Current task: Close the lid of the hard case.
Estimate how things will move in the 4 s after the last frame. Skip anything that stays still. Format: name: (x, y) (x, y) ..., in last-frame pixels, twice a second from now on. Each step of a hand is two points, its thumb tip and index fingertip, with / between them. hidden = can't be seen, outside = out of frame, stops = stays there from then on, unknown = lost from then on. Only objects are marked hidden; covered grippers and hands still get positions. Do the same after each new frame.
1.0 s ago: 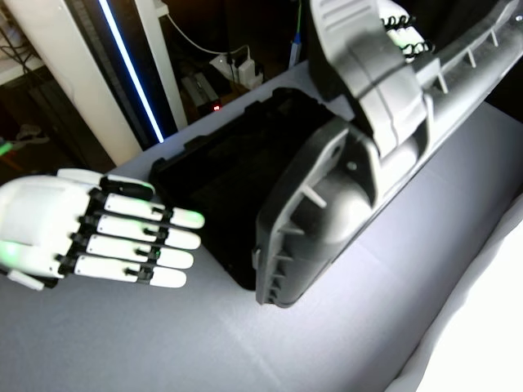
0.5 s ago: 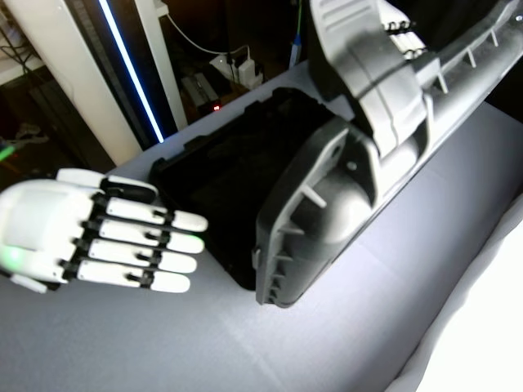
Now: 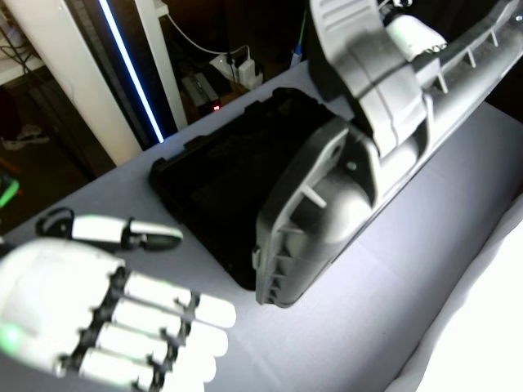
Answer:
black hard case lid: (382, 150) (382, 150) (371, 144) (326, 126) (291, 131) (280, 142) (276, 153) (278, 164) (279, 172)
left robot hand: (181, 238)/(234, 315) (223, 274)/(288, 370) (233, 234)/(311, 299) (216, 195)/(292, 243) (197, 179)/(266, 214) (189, 174)/(254, 200) (179, 176)/(239, 200) (166, 182)/(222, 211) (156, 186)/(208, 219)
right robot hand: (387, 90)/(456, 108) (411, 103)/(489, 129) (411, 104)/(484, 132) (398, 93)/(462, 114) (377, 85)/(437, 109) (360, 76)/(415, 102) (352, 67)/(408, 88) (350, 59)/(412, 70) (349, 52)/(416, 56)

